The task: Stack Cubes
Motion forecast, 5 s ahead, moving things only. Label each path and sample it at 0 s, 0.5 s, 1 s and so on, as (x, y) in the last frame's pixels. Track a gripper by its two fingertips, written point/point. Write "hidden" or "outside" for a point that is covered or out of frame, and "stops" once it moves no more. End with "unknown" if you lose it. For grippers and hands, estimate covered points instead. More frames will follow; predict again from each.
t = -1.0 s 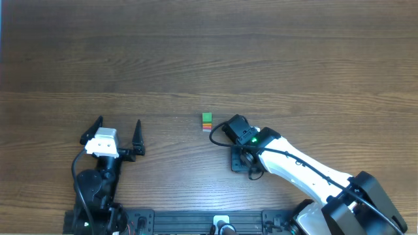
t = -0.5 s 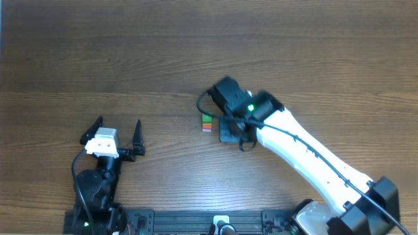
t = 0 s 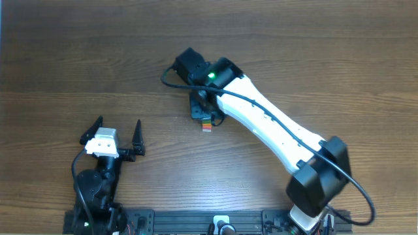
robot's right gripper: (207, 113)/(212, 113) (205, 116)/(210, 116) (204, 115)/(209, 115) (204, 116)/(209, 115) (190, 118)/(222, 115) (191, 101)/(225, 96) (288, 77)/(331, 81) (303, 123)/(345, 124) (300, 122)/(337, 125) (288, 120)/(323, 119) (278, 122)/(312, 118)

